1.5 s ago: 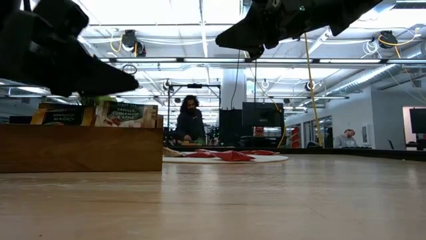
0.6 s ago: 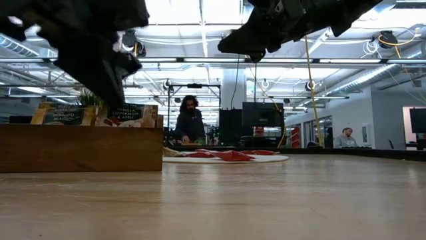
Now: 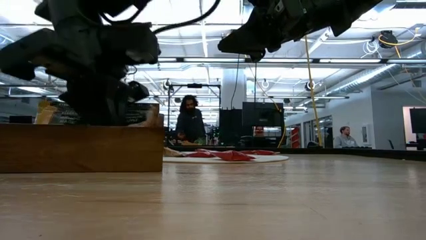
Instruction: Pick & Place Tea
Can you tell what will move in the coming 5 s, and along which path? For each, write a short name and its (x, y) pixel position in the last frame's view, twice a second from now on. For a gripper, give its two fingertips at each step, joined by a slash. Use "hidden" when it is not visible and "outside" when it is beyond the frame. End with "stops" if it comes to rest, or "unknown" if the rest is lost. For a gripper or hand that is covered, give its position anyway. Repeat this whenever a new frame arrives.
round white woven placemat: (213, 159) (213, 159) (213, 159) (213, 159) (213, 159) (212, 159) (211, 159) (204, 159) (198, 159) stops
vanilla cinnamon apple tea packet: (168, 153) (168, 153) (168, 153) (168, 153) (168, 153) (167, 152) (166, 152) (169, 127) (175, 98) (184, 74) (188, 72)
vanilla cinnamon apple tea packet: (185, 154) (185, 154) (185, 154) (185, 154) (185, 154) (184, 154) (183, 154) (172, 154) (164, 154) stops
red tea packet: (231, 156) (231, 156) (231, 156) (231, 156) (231, 156) (230, 156) (228, 156) (216, 156) (206, 155) stops
red tea packet: (258, 153) (258, 153) (258, 153) (258, 153) (258, 153) (258, 153) (256, 153) (248, 153) (241, 153) stops
robot's left gripper: (120, 145)/(120, 145) (128, 148)/(128, 148) (129, 139)/(128, 140) (148, 67)/(147, 66) (157, 97)/(158, 96) (161, 141)/(162, 148) (153, 155)/(154, 158) (146, 143)/(145, 143) (169, 107)/(168, 108) (178, 79)/(177, 81) (183, 83)/(183, 84)
robot's right gripper: (216, 46)/(216, 46) (217, 45)/(217, 45) (217, 43)/(217, 43) (219, 48)/(219, 48) (218, 57)/(218, 57) (222, 70)/(222, 70) (228, 82)/(228, 82) (227, 80)/(227, 80) (227, 85)/(227, 85) (216, 68)/(216, 70) (195, 65)/(195, 73)

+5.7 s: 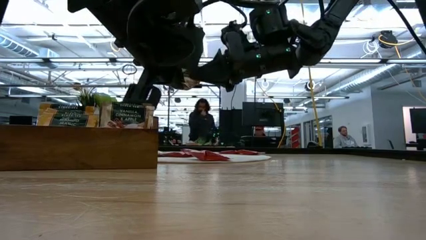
vanilla cinnamon apple tea packet: (188, 77) (194, 83) (189, 65) (186, 58) (178, 48) (152, 38) (146, 62) (140, 85) (135, 105) (132, 111) (130, 117)
robot's left gripper: (183, 85)/(182, 87) (156, 64)/(157, 66) (174, 48)/(174, 36) (187, 52)/(187, 35) (191, 38)/(191, 38) (144, 17)/(144, 17) (146, 84)/(146, 84) (149, 85)/(149, 85) (145, 96)/(145, 96) (140, 102)/(140, 102) (137, 116)/(137, 116)
robot's right gripper: (190, 77)/(190, 77) (197, 75)/(197, 75) (193, 58)/(193, 58) (191, 50)/(191, 50) (189, 43)/(189, 43) (197, 63)/(197, 63) (193, 49)/(193, 50) (191, 41)/(192, 42) (192, 43)/(192, 44) stops

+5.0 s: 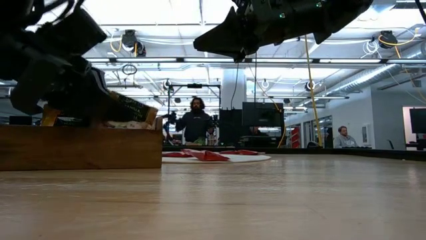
robot's left gripper: (137, 116)/(137, 116) (146, 111)/(148, 112) (151, 63)/(155, 70) (134, 94)/(134, 94) (128, 134)/(128, 134) (124, 141)/(124, 141) (125, 170)/(125, 170) (127, 151)/(127, 151) (124, 149)/(123, 149) (138, 81)/(137, 81) (150, 103)/(155, 102)
robot's right gripper: (192, 44)/(192, 45) (192, 44)/(193, 45) (194, 49)/(194, 49) (197, 57)/(197, 58) (199, 62)/(199, 62) (201, 64)/(201, 65) (201, 62)/(201, 63) (200, 61)/(200, 61) (200, 59)/(200, 60) (200, 61)/(200, 62) (207, 83)/(206, 83)

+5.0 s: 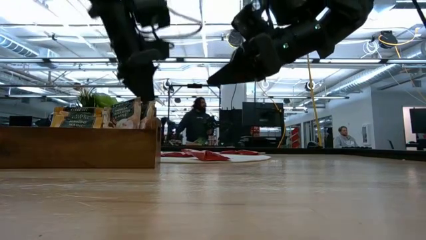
vanilla cinnamon apple tea packet: (164, 154) (164, 154) (164, 154) (163, 153) (162, 145) (161, 77) (139, 74) (117, 90) (121, 104) (128, 119) (126, 124)
robot's left gripper: (150, 103)/(155, 102) (147, 135)/(157, 128) (144, 154)/(154, 149) (146, 153)/(155, 148) (157, 145)/(157, 145) (167, 53)/(167, 53) (120, 37)/(120, 37) (107, 73)/(107, 73) (114, 90)/(114, 90) (119, 112)/(119, 112) (118, 112)/(117, 111)
robot's right gripper: (207, 83)/(206, 83) (214, 97)/(214, 97) (215, 97)/(215, 97) (214, 97)/(214, 97) (213, 95)/(213, 95) (213, 92)/(213, 92) (206, 72)/(206, 72) (204, 65)/(204, 65) stops

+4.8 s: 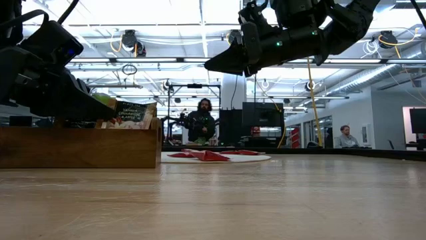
round white woven placemat: (198, 159) (198, 159) (198, 159) (198, 159) (198, 159) (198, 158) (198, 154) (198, 151) (198, 146) (198, 134) (197, 141)
red tea packet: (206, 155) (206, 155) (206, 155) (206, 155) (206, 155) (206, 153) (206, 143) (205, 133) (204, 120) (200, 95) (198, 112)
robot's left gripper: (117, 113)/(117, 113) (123, 96)/(120, 92) (128, 48)/(124, 37) (127, 29)/(127, 25) (118, 34)/(121, 31) stops
robot's right gripper: (204, 65)/(204, 65) (204, 66)/(204, 66) (207, 76)/(207, 77) (214, 89)/(214, 89) (247, 90)/(246, 89) (220, 147)/(215, 133) (209, 165)/(204, 152) (209, 163)/(208, 159) (203, 118)/(203, 118) (196, 100)/(196, 100) (195, 126)/(194, 124)

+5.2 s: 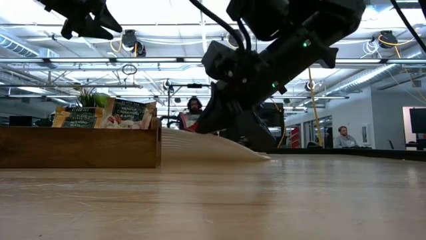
round white woven placemat: (196, 145) (197, 144) (200, 133) (199, 132) (197, 137) (195, 143) (196, 152) (197, 157) stops
red tea packet: (197, 123) (200, 118) (196, 91) (198, 84) hidden hidden hidden (218, 132) (206, 97) (204, 89) (203, 89)
red tea packet: hidden hidden hidden hidden hidden (245, 154) (239, 153) (235, 153) stops
robot's left gripper: (115, 36)/(124, 30) (115, 36)/(124, 30) (115, 38)/(123, 31) (115, 38)/(123, 32) (115, 38)/(123, 32) (115, 38)/(123, 31) (115, 38)/(123, 31) (115, 38)/(123, 31) (166, 72)/(174, 62) (193, 81)/(198, 66) (196, 81)/(201, 68)
robot's right gripper: (197, 132)/(197, 132) (197, 127)/(197, 127) (197, 106)/(197, 106) (194, 89)/(194, 89) (195, 125)/(195, 124) (215, 158)/(215, 158) (228, 162)/(228, 162) (223, 147)/(223, 147) (198, 99)/(198, 99) stops

